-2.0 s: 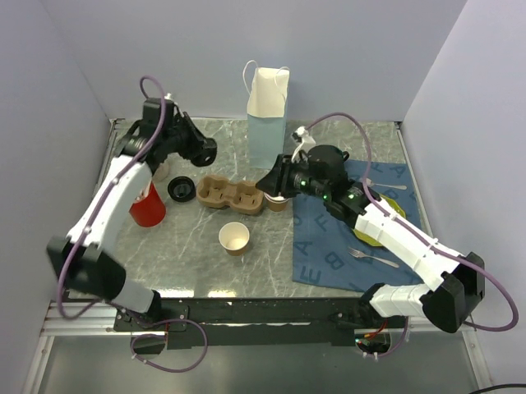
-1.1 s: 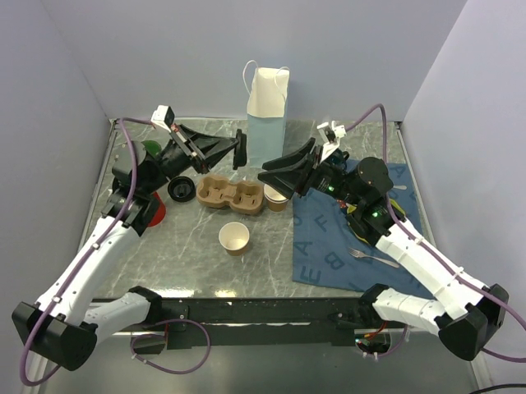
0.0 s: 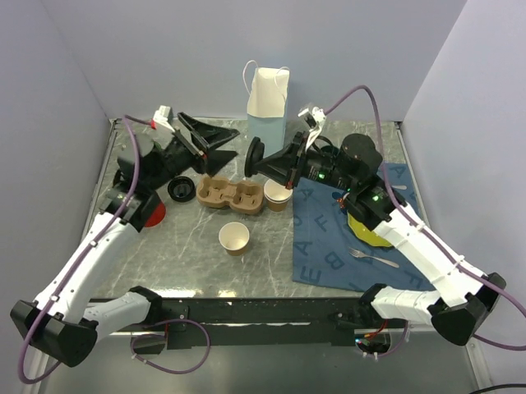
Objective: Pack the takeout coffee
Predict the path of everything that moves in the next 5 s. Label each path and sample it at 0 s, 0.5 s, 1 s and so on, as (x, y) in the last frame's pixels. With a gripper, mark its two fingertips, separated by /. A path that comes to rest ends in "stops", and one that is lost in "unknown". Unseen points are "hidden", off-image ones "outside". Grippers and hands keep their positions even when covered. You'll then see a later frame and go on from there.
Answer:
black plastic lid: (254, 157) (239, 210) (241, 229) (236, 233) (234, 232) (236, 231) (236, 234) stops
robot's left gripper: (234, 152)/(236, 131) (168, 199)/(184, 174) (130, 220)/(147, 192) (128, 225)/(147, 198) (127, 225)/(145, 198) (127, 225)/(145, 198) (127, 225)/(145, 198) (127, 225)/(145, 198) (129, 225)/(150, 200) (170, 231)/(189, 216) (197, 241)/(210, 231)
robot's right gripper: (254, 165)/(254, 165) (237, 211)/(237, 211) (236, 233)/(236, 233) (226, 231)/(226, 231) (225, 236)/(225, 236) (228, 232)/(228, 232) (228, 238)/(228, 238) (227, 240)/(228, 240) (220, 240)/(226, 236) (243, 222)/(255, 217) (240, 226)/(254, 220)

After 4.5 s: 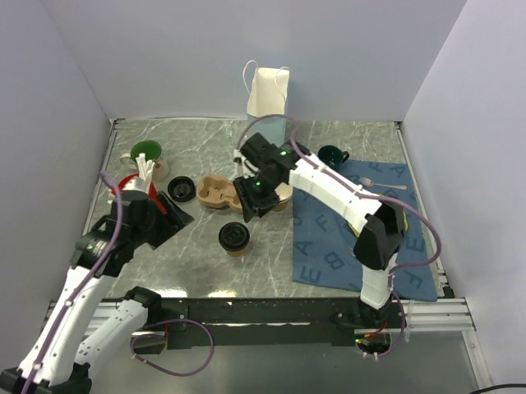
robot's left gripper: (174, 232)/(192, 218) (198, 242)/(211, 232) (204, 242)/(215, 234) (205, 245)/(216, 237) (207, 245)/(217, 236) (212, 240)/(217, 236) (214, 238)/(218, 234) (202, 229)/(218, 218) (211, 234)/(226, 228) (217, 231)/(229, 227) (217, 232)/(228, 228)
robot's right gripper: (245, 221)/(258, 217) (239, 226)/(253, 220) (237, 229)/(248, 224) (235, 233)/(244, 229) (235, 234)/(243, 232) (237, 235)/(243, 233) (238, 234)/(244, 233) (238, 233)/(244, 231) (238, 229)/(244, 227) (236, 231)/(243, 229) (239, 218)/(249, 217)

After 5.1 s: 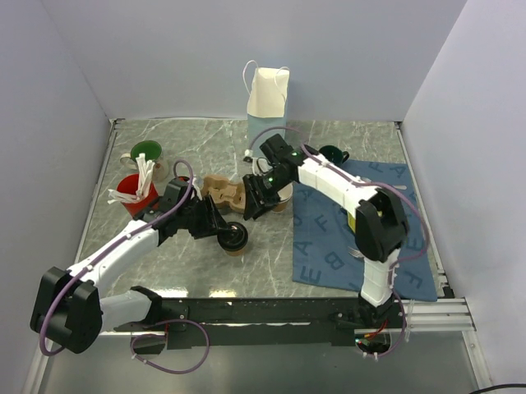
robot's left gripper: (217, 233)/(228, 228) (217, 235)/(228, 228) (217, 235)/(228, 229) (217, 235)/(228, 229) (218, 235)/(228, 229) (220, 234)/(231, 228) (225, 230)/(236, 226) stops
robot's right gripper: (245, 219)/(253, 218) (253, 232)/(258, 234) (245, 236)/(249, 237) (246, 241)/(250, 242) (246, 243)/(248, 243) (248, 237)/(252, 237) (254, 222)/(258, 222) (252, 223)/(256, 222) (253, 227)/(255, 227) (253, 226)/(257, 226) (248, 222)/(259, 221)

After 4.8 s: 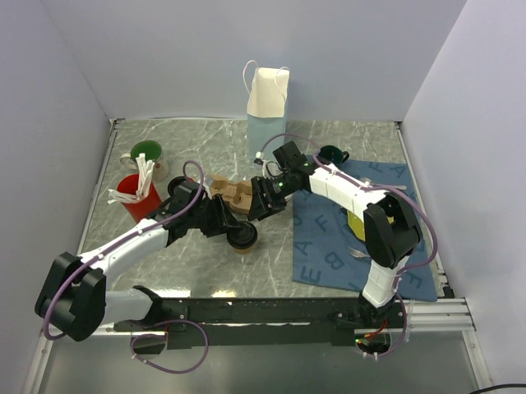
robot's left gripper: (229, 231)/(239, 226) (224, 231)/(238, 225) (222, 225)/(235, 218) (216, 242)/(226, 236) (220, 243)/(226, 239) (226, 243)/(229, 241) (218, 245)/(228, 239) (224, 247)/(229, 241) (219, 249)/(224, 243) (222, 253)/(226, 248) (228, 252)/(229, 251)
robot's right gripper: (249, 219)/(257, 219) (247, 227)/(258, 226) (243, 230)/(255, 228) (243, 234)/(253, 232) (244, 235)/(252, 233) (246, 235)/(253, 234) (245, 235)/(253, 235) stops

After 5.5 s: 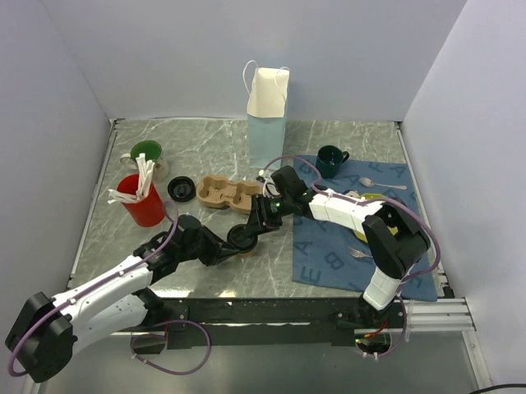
black plastic lid: (242, 238) (239, 241) (240, 240) (240, 240) (240, 241) (241, 242) (240, 244) (234, 248) stops
brown paper cup: (242, 241) (240, 244) (240, 243) (240, 243) (241, 244) (241, 244) (241, 247) (235, 250) stops
robot's left gripper: (235, 255)/(236, 253) (221, 242)/(233, 231) (193, 229)/(217, 213) (167, 229)/(189, 209) (164, 232)/(186, 212) (164, 232)/(186, 212) (166, 232)/(189, 213) (182, 243)/(202, 227) (212, 257)/(220, 251) (214, 256)/(221, 250) (213, 263)/(219, 259)
robot's right gripper: (244, 235)/(251, 235) (241, 237)/(251, 237) (242, 227)/(261, 224) (231, 235)/(252, 224) (232, 243)/(251, 231) (231, 244)/(249, 232) (246, 231)/(260, 224) (246, 230)/(260, 224) (236, 240)/(236, 240) (235, 248)/(235, 248) (234, 248)/(235, 248)

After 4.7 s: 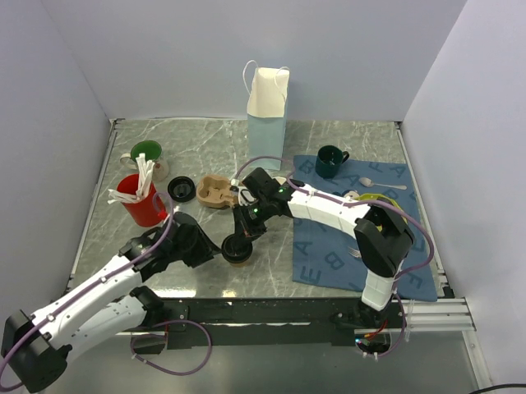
black plastic lid: (237, 248) (237, 248) (237, 248) (237, 248) (236, 249) (239, 248) (253, 240) (270, 229) (279, 222) stops
brown paper cup: (237, 250) (237, 250) (237, 250) (237, 250) (236, 251) (239, 250) (253, 243) (270, 233) (279, 227) stops
robot's left gripper: (212, 256)/(219, 250) (210, 271)/(216, 266) (198, 234)/(221, 221) (160, 220)/(183, 202) (152, 218)/(177, 201) (150, 217)/(175, 200) (150, 215)/(176, 199) (152, 211)/(179, 195) (157, 210)/(185, 196) (174, 208)/(203, 196) (178, 205)/(205, 191)
robot's right gripper: (234, 248)/(235, 248) (235, 248)/(235, 248) (228, 230)/(240, 227) (224, 242)/(245, 230) (226, 249)/(247, 236) (228, 249)/(245, 238) (246, 237)/(264, 230) (268, 227)/(285, 222) (276, 218)/(294, 214) (276, 164)/(297, 163) (292, 105)/(307, 108)

